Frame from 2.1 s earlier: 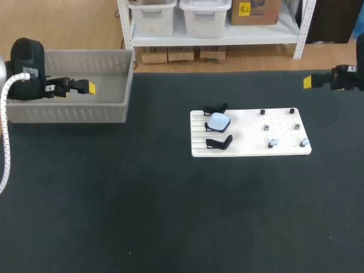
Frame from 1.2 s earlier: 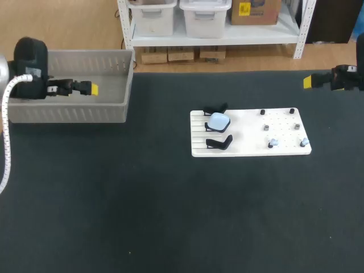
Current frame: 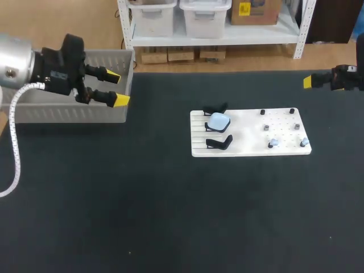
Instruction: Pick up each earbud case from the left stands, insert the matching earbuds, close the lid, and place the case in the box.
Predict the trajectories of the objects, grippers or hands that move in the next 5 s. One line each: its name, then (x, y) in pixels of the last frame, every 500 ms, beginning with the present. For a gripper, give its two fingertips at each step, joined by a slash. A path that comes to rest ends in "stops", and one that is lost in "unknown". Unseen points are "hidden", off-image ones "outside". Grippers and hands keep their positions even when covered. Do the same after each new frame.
robot's left gripper: (119, 80)/(127, 99) (130, 85)/(134, 109) (156, 93)/(156, 117) (181, 96)/(179, 118) (199, 101)/(196, 123) (205, 111)/(203, 133) (206, 115)/(206, 137) (210, 116)/(209, 132) (212, 115)/(211, 129) (214, 113)/(212, 130) (215, 110)/(214, 127)

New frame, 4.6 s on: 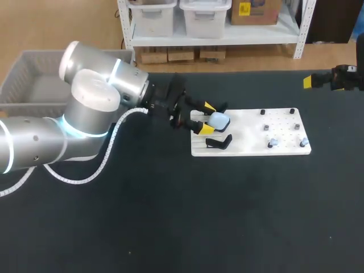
light blue earbud case: (218, 121) (218, 121) (218, 121) (218, 121) (218, 121) (218, 121) (219, 121) (219, 121) (219, 119) (219, 108) (220, 108)
robot's left gripper: (214, 113)/(213, 130) (215, 108)/(213, 127) (212, 109)/(211, 128) (213, 116)/(212, 130) (213, 117)/(213, 130) (214, 118)/(214, 129) (216, 119)/(216, 129) (216, 120)/(216, 128) (215, 120)/(215, 126) (216, 106)/(216, 113) (218, 105)/(217, 113)

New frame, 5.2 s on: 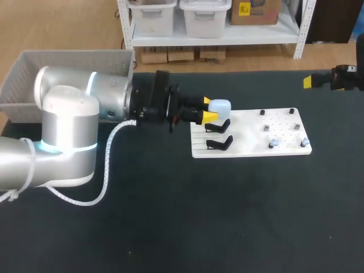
light blue earbud case: (220, 109) (220, 117) (222, 116) stops
robot's left gripper: (218, 108)/(217, 115) (218, 115)/(218, 123) stops
robot's right gripper: (305, 85)/(331, 87) (305, 85)/(331, 87) (289, 99)/(314, 93) (253, 119)/(278, 109) (233, 127)/(257, 117) (226, 128)/(249, 119) (224, 124)/(248, 116) (225, 121)/(249, 114) (226, 106)/(250, 99) (253, 99)/(279, 87) (278, 115)/(306, 100)

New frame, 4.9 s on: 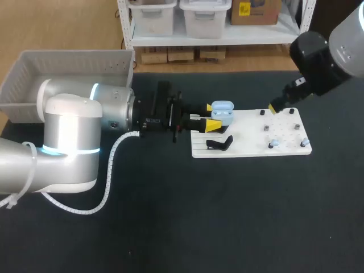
robot's right gripper: (274, 111)/(301, 97) (292, 131)/(320, 116) (297, 144)/(324, 126) (298, 144)/(316, 134) (301, 145)/(313, 138) (302, 145)/(313, 139) (301, 147)/(312, 141) (301, 146)/(312, 140) (302, 146)/(311, 141) (303, 145)/(309, 142) (293, 136)/(298, 133)

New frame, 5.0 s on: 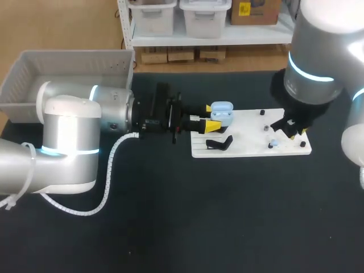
light blue earbud: hidden hidden (262, 119) (258, 118) (248, 115) (239, 112) (232, 111) (231, 112) (230, 113) (227, 113) (224, 113)
robot's right gripper: (293, 136)/(298, 133) (272, 122)/(279, 120) (259, 121)/(267, 120) (249, 122)/(257, 122) (235, 115)/(243, 117) (233, 110)/(241, 112) (231, 110)/(238, 113) (234, 110)/(241, 113) (230, 114)/(237, 116) (227, 113)/(234, 116) (224, 113)/(231, 116)

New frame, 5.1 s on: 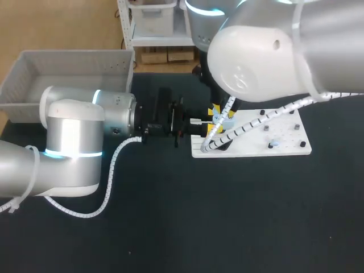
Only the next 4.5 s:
robot's right gripper: (225, 113)/(231, 116) (224, 114)/(231, 116) (226, 114)/(232, 117) (219, 106)/(238, 115) (250, 111)/(276, 121) (268, 118)/(289, 124) (274, 132)/(292, 135) (271, 140)/(286, 142) (272, 140)/(286, 143) (272, 143)/(283, 144)

